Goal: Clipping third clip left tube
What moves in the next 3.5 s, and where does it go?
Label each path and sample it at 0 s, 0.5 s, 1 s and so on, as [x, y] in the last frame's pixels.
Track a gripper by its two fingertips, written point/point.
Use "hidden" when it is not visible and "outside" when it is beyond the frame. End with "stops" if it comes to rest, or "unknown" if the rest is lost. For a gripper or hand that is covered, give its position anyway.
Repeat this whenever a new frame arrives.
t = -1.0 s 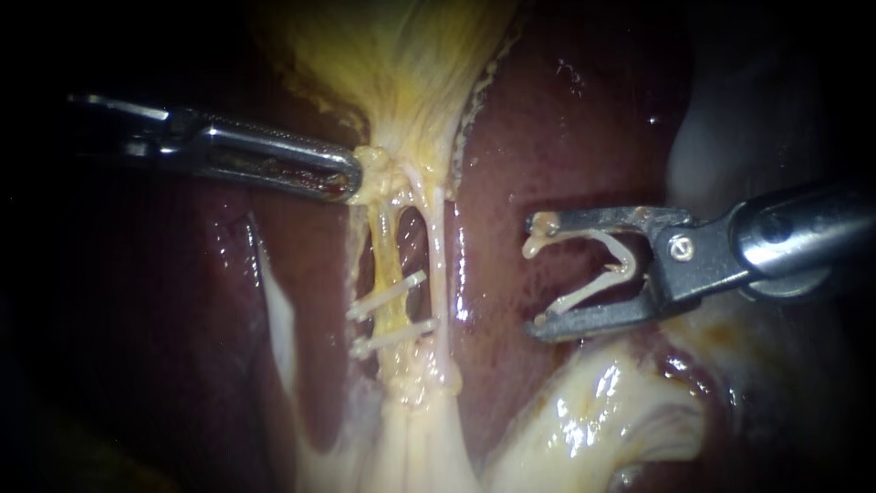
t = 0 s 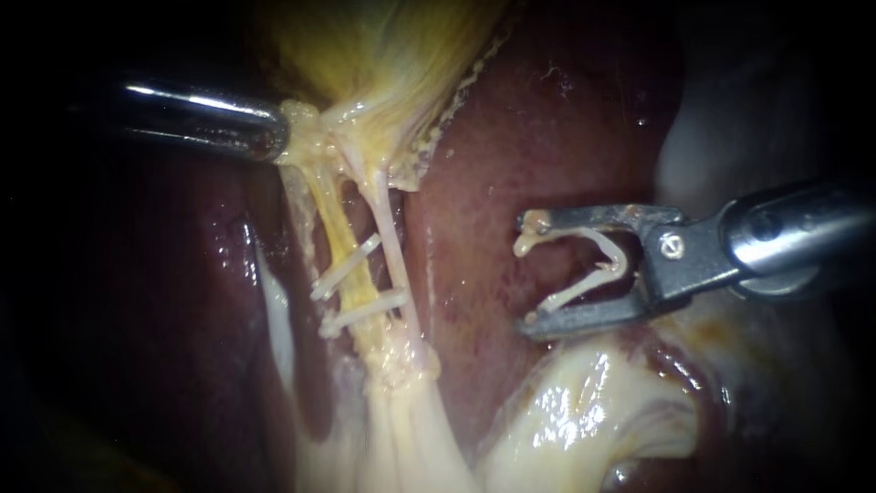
white surgical clip: [576, 266] [509, 255] [442, 245] [402, 242] [381, 243] [360, 240] [337, 222] [327, 212]
left gripper: [287, 138]/[285, 129] [293, 144]/[290, 134] [299, 150]/[296, 140] [303, 153]/[300, 144] [305, 156]/[302, 146] stops
right gripper: [519, 222]/[517, 327] [459, 216]/[450, 306] [399, 210]/[383, 285] [363, 211]/[344, 276] [342, 215]/[324, 276] [319, 216]/[302, 271] [285, 202]/[274, 248] [269, 203]/[261, 233]

